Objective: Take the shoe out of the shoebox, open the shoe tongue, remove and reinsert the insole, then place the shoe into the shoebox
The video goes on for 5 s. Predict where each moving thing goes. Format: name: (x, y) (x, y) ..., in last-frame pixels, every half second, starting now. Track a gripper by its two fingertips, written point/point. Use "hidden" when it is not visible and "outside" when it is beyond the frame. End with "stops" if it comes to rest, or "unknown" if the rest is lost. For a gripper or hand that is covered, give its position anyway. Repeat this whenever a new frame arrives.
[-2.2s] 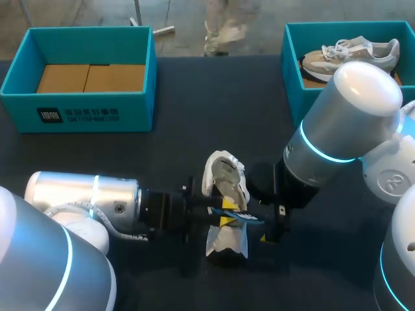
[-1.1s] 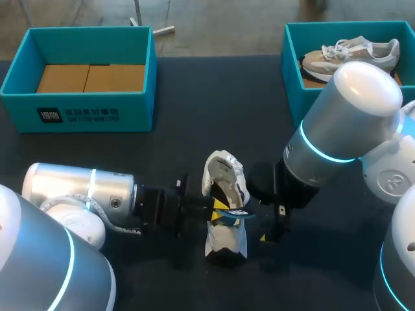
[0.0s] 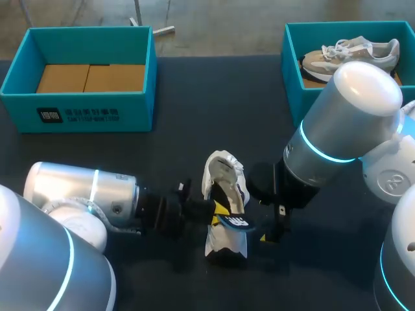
robot's left gripper: (228, 214)/(227, 215) (229, 210)/(229, 212) (232, 210)/(232, 213) (233, 210)/(232, 215) (234, 208)/(232, 217) (231, 214)/(231, 216) (228, 214)/(228, 216) (230, 212)/(230, 213) (231, 209)/(229, 216) (228, 205)/(224, 217) (229, 212)/(228, 214)

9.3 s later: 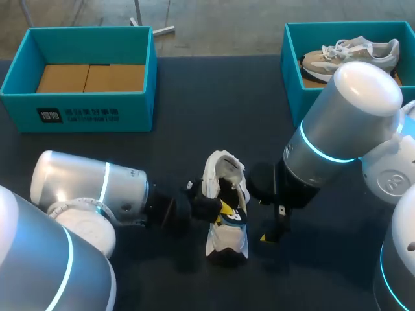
robot's left gripper: (232, 213)/(231, 215) (236, 208)/(232, 221) (233, 216)/(232, 218) (231, 215)/(230, 217) (234, 211)/(231, 219) (231, 213)/(228, 221) (228, 213)/(227, 215) (233, 213)/(230, 220) (227, 207)/(222, 223) (215, 200)/(208, 215) (204, 187)/(196, 199)

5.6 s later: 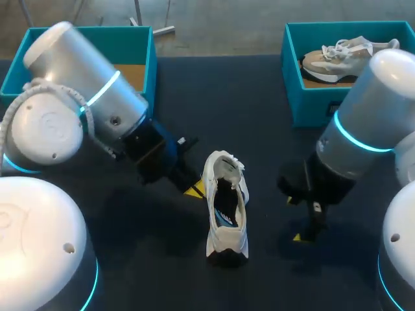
robot's left gripper: (204, 193)/(202, 194) (213, 192)/(212, 192) (214, 191)/(214, 191) (213, 182)/(213, 182) (219, 182)/(218, 182) (221, 182)/(220, 182) (221, 182)/(220, 182) (224, 194)/(223, 194) (224, 199)/(223, 199) (217, 205)/(216, 205) (219, 217)/(219, 217)
robot's right gripper: (299, 239)/(294, 206) (325, 239)/(318, 205) (328, 240)/(320, 206) (336, 237)/(326, 204) (346, 230)/(333, 198) stops

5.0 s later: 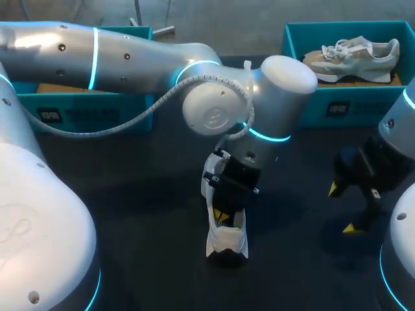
robot's left gripper: (219, 217)/(219, 217) (223, 216)/(223, 215) (216, 225)/(216, 225) (221, 226)/(220, 226) (220, 204)/(219, 204) (219, 200)/(219, 200) (220, 199)/(220, 198) (220, 206)/(219, 206) (215, 216)/(214, 215) (223, 216)/(222, 216) (217, 209)/(217, 209)

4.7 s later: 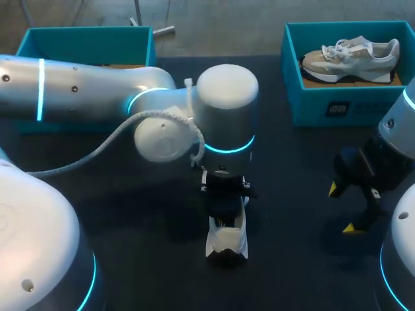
robot's left gripper: (225, 215)/(225, 215) (214, 205)/(213, 204) (219, 223)/(218, 223) (226, 224)/(225, 224) (216, 222)/(215, 222) (220, 234)/(220, 234) (230, 226)/(229, 226) (223, 207)/(222, 207) (218, 212)/(218, 211) (222, 220)/(221, 220) (230, 217)/(229, 217)

